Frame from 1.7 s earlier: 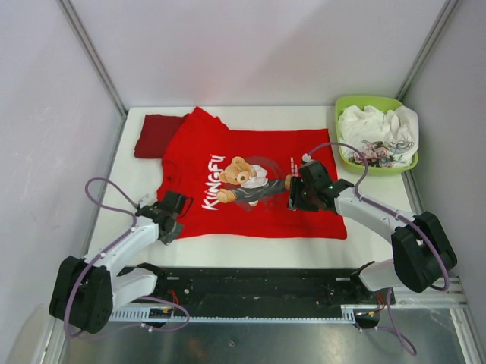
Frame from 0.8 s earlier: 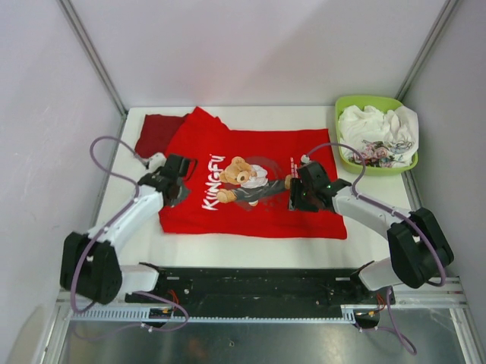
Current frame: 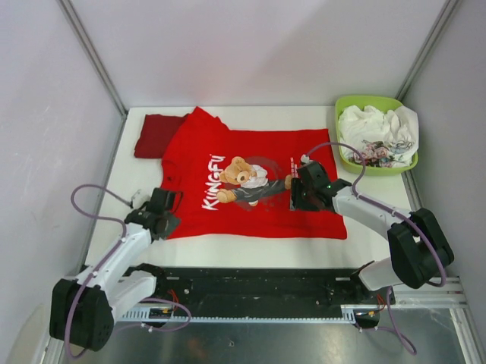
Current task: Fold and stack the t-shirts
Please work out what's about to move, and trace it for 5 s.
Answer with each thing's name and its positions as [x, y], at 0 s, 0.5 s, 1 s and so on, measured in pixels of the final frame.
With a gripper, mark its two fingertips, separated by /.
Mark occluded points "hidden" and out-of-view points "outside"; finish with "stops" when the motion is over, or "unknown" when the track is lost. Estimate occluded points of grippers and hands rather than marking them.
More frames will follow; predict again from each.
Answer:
robot's left gripper: [168, 229]/[173, 224] [163, 238]/[167, 233] [166, 238]/[166, 237] [167, 213]/[167, 213] [184, 192]/[184, 192] [182, 187]/[195, 179] [172, 216]/[179, 210] [172, 228]/[176, 225] [173, 233]/[177, 230] stops

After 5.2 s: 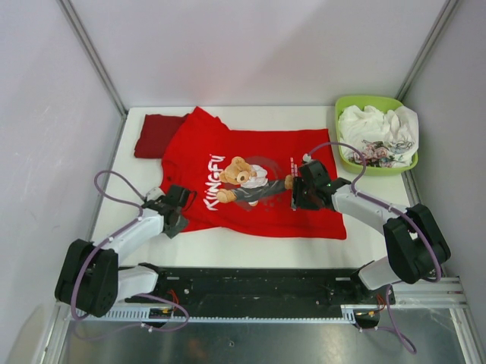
robot's left gripper: [175, 231]/[179, 229] [177, 226]/[177, 226] [170, 221]/[170, 221] [167, 226]/[167, 226] [168, 239]/[168, 239] [169, 240]/[169, 240] [168, 240]/[168, 240] [168, 240]/[168, 240] [168, 240]/[168, 240] [161, 241]/[161, 241] [162, 238]/[162, 238]
robot's right gripper: [291, 206]/[302, 207] [291, 206]/[302, 207] [301, 206]/[312, 209] [335, 213]/[344, 222] [345, 235]/[348, 240] [343, 242]/[347, 247] [344, 237]/[347, 243] [344, 235]/[347, 240] [345, 238]/[345, 238] [343, 238]/[343, 238] [344, 233]/[344, 233]

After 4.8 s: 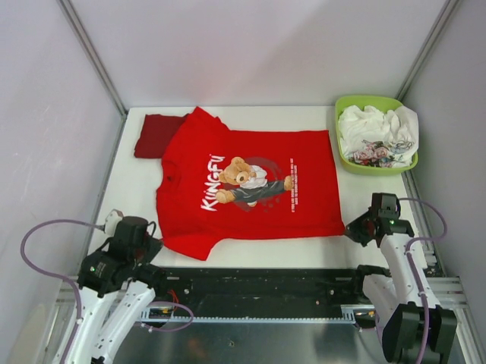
red teddy bear t-shirt: [245, 184] [245, 182] [246, 177] [246, 171] [246, 168] stops
robot's left gripper: [161, 242]/[161, 242] [168, 210]/[168, 210] [172, 183]/[172, 183] [174, 166]/[174, 166] [174, 162]/[174, 162] [175, 155]/[175, 155] [176, 152]/[176, 152] [180, 153]/[180, 153] [183, 150]/[183, 150] [193, 145]/[193, 145] [191, 150]/[204, 143]
robot's right gripper: [345, 233]/[345, 233] [342, 229]/[342, 229] [343, 210]/[343, 210] [342, 195]/[342, 195] [340, 191]/[340, 191] [340, 183]/[340, 183] [339, 180]/[339, 180] [337, 177]/[341, 181] [316, 174]/[324, 180] [285, 183]/[294, 186] [266, 180]/[275, 181]

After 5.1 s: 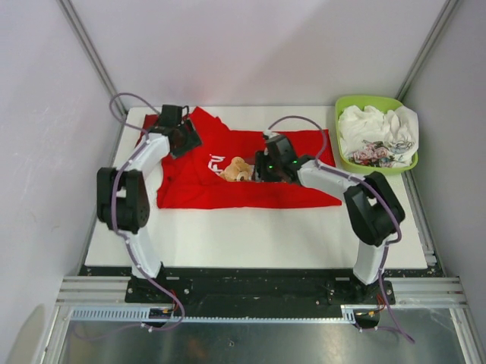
robot's left gripper: [185, 154]/[200, 145] [169, 186]/[170, 185] [170, 195]/[171, 195] [170, 196]/[170, 196] [169, 200]/[169, 200] [169, 202]/[169, 202] [169, 202]/[169, 202] [169, 202]/[169, 202] [169, 203]/[169, 203] [166, 189]/[173, 184] [167, 202]/[171, 198]
robot's right gripper: [253, 179]/[263, 178] [216, 181]/[225, 176] [208, 185]/[216, 179] [199, 186]/[208, 180] [204, 188]/[207, 185] [207, 182]/[208, 182] [220, 167]/[220, 167] [225, 157]/[225, 157] [230, 159]/[234, 158] [256, 159]/[272, 159] [310, 178]/[324, 183]

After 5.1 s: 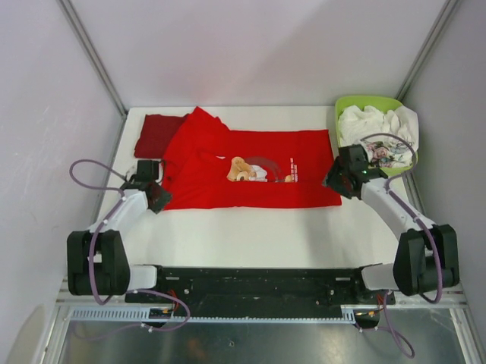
red teddy bear t-shirt: [245, 165] [245, 165] [245, 165] [245, 165] [245, 165] [245, 165] [246, 167] [247, 175] [249, 185] [251, 190] [251, 190]
robot's left gripper: [162, 207]/[167, 202] [159, 212]/[164, 207] [160, 211]/[164, 206] [160, 207]/[160, 207] [159, 205]/[159, 205] [159, 205]/[159, 205] [155, 206]/[155, 206] [152, 214]/[152, 214] [144, 232]/[144, 232] [145, 229]/[145, 229] [177, 167]/[188, 163]
robot's right gripper: [325, 184]/[337, 191] [334, 193]/[345, 201] [333, 193]/[344, 201] [332, 199]/[342, 207] [331, 204]/[340, 210] [333, 202]/[337, 205] [336, 205]/[336, 205] [341, 215]/[341, 215] [343, 236]/[343, 236] [340, 238]/[347, 246] [324, 199]/[338, 209]

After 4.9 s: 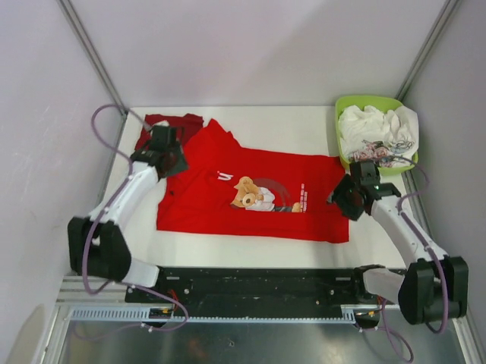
red teddy bear t-shirt: [251, 190] [251, 190] [251, 190] [251, 190] [251, 190] [251, 190] [251, 191] [252, 193] [251, 196] [240, 195] [240, 195]
robot's left gripper: [173, 171]/[183, 167] [199, 129]/[211, 128] [203, 123]/[213, 123] [200, 126]/[208, 126] [205, 130]/[205, 130] [203, 127]/[203, 127] [202, 140]/[202, 140] [199, 161]/[199, 161] [188, 177]/[188, 177] [175, 180]/[175, 180] [175, 180]/[175, 180]
robot's right gripper: [328, 204]/[342, 214] [312, 191]/[326, 199] [310, 186]/[324, 193] [308, 189]/[322, 195] [313, 180]/[326, 187] [326, 173]/[335, 177] [324, 170]/[332, 173] [324, 167]/[332, 170] [325, 167]/[332, 170] [324, 163]/[331, 166] [321, 145]/[326, 147]

